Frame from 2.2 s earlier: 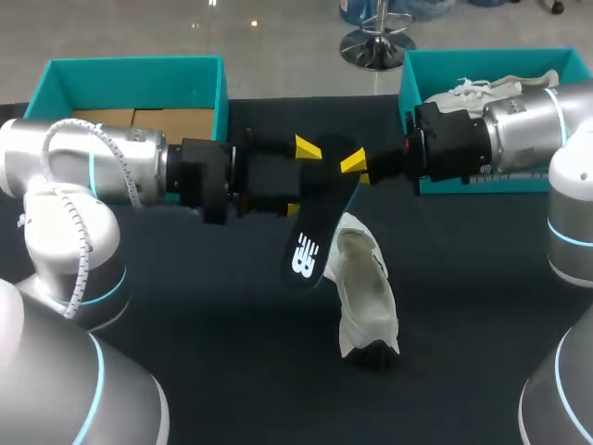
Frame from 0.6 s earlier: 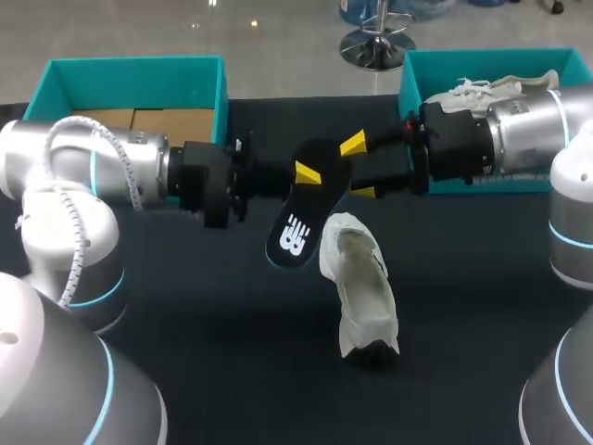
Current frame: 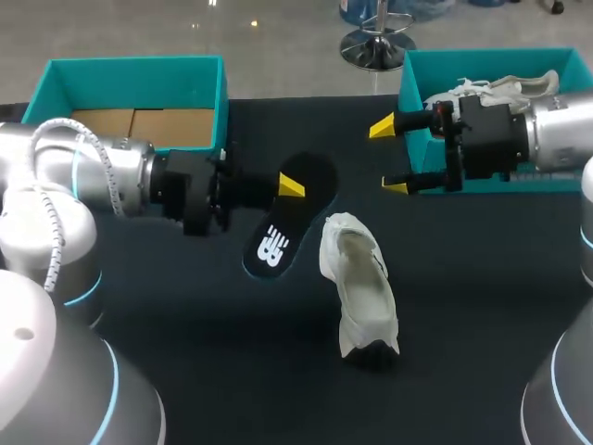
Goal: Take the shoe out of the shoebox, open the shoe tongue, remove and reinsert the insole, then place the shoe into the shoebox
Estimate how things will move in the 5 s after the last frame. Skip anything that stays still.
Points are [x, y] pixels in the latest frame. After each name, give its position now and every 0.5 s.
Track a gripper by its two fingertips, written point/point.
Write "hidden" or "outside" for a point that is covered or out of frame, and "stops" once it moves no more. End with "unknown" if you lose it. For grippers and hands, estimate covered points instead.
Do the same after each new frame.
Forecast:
black insole with white logo: [292, 213] [279, 220] [273, 223] [275, 229] [284, 238] [279, 249] [274, 259] [283, 273] [311, 294] [325, 303] [338, 303]
robot's left gripper: [302, 194]/[301, 197] [291, 201]/[291, 204] [287, 199]/[287, 202] [290, 210]/[289, 213] [301, 222]/[301, 226] [302, 235]/[301, 239] [301, 238]/[300, 241] [300, 272]/[298, 276] [328, 283]/[327, 287] [336, 300]/[335, 304] [350, 300]/[349, 303]
robot's right gripper: [370, 136]/[382, 180] [388, 130]/[404, 172] [411, 124]/[429, 165] [432, 112]/[460, 148] [461, 112]/[507, 137] [479, 110]/[534, 130] stops

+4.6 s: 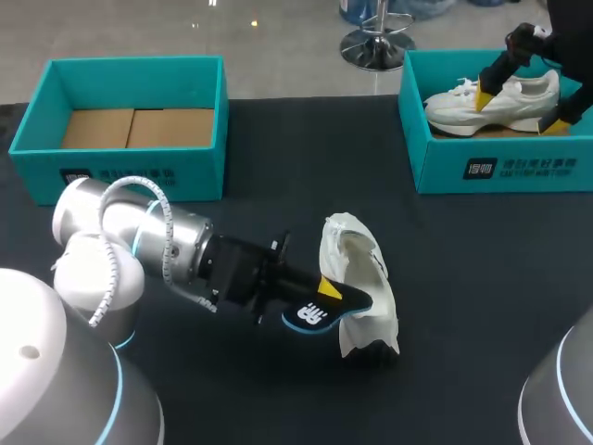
black insole with white logo: [327, 304] [341, 303] [351, 308] [357, 308] [358, 305] [360, 300] [364, 298] [364, 298] [364, 295] [362, 290] [360, 286]
robot's left gripper: [339, 299]/[338, 303] [352, 299]/[351, 302] [360, 301]/[358, 304] [365, 301]/[364, 304] [363, 301]/[361, 304] [363, 290]/[362, 293] [370, 281]/[365, 291] [371, 282]/[363, 298] [371, 281]/[362, 299] [360, 292]/[358, 295] [360, 283]/[358, 285]

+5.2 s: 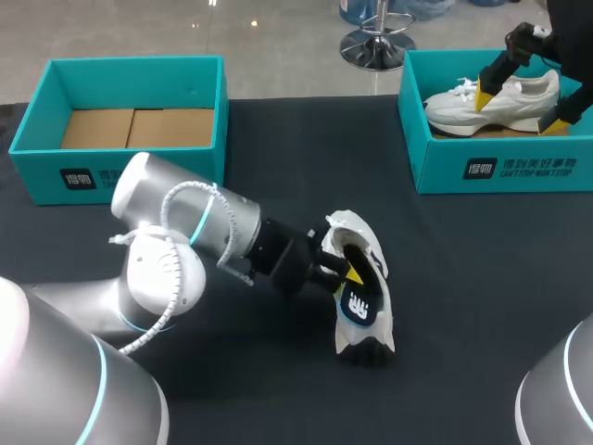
robot's left gripper: [360, 284]/[358, 287] [365, 267]/[348, 296] [359, 293]/[357, 296] [356, 284]/[354, 286] [357, 281]/[352, 289] [364, 278]/[352, 296] [359, 291]/[357, 293] [361, 284]/[358, 289] [368, 275]/[353, 296] [358, 297]/[357, 298] [352, 291]/[351, 292]

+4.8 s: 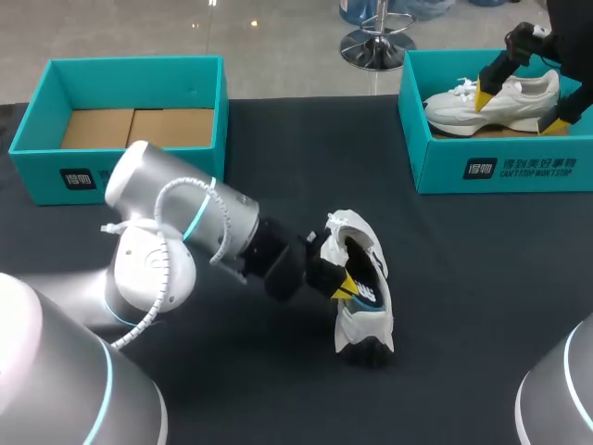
robot's left gripper: [355, 293]/[355, 295] [352, 294]/[351, 295] [362, 276]/[345, 297] [364, 269]/[329, 309] [354, 273]/[313, 308] [361, 270]/[316, 299] [365, 288]/[344, 300] [356, 299]/[355, 300] [350, 307]/[350, 307] [361, 308]/[360, 309] [363, 319]/[362, 319]
robot's right gripper: [478, 110]/[534, 129] [478, 110]/[534, 129] [478, 110]/[534, 129] [478, 110]/[534, 129] [478, 110]/[534, 129] [494, 114]/[551, 136] stops

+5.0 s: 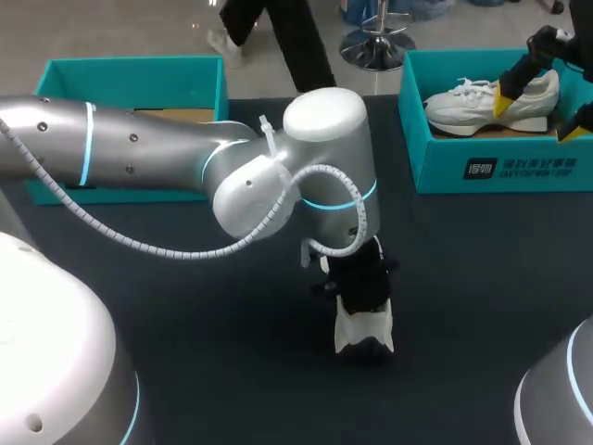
robot's left gripper: [363, 319]/[362, 319] [369, 316]/[368, 316] [366, 320]/[365, 320] [371, 289]/[370, 289] [366, 273]/[365, 273] [360, 272]/[357, 273] [374, 270]/[337, 278] [379, 268]/[331, 277] [381, 239]/[332, 247] [360, 246]/[347, 248] [351, 284]/[351, 284]

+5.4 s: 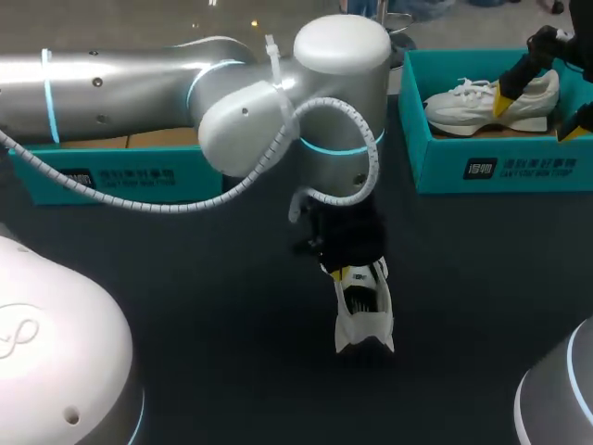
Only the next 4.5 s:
black insole with white logo: [359, 286] [359, 286] [359, 286] [359, 286] [359, 286] hidden [359, 286] [359, 285] [354, 278] [351, 274]
white sneaker: [359, 285] [359, 285] [359, 285] [359, 285] [359, 285] [359, 285] [359, 285] [359, 283] [354, 277] [351, 273]
robot's left gripper: [337, 277]/[337, 277] [329, 274]/[315, 288] [335, 263]/[303, 302] [342, 275]/[328, 323] [346, 280]/[336, 329] [363, 304]/[355, 352] [371, 315]/[370, 364] [365, 311]/[366, 351] [367, 339]/[367, 345] [365, 320]/[365, 325]
robot's right gripper: [496, 116]/[553, 137] [496, 116]/[551, 137] [525, 122]/[574, 144] stops

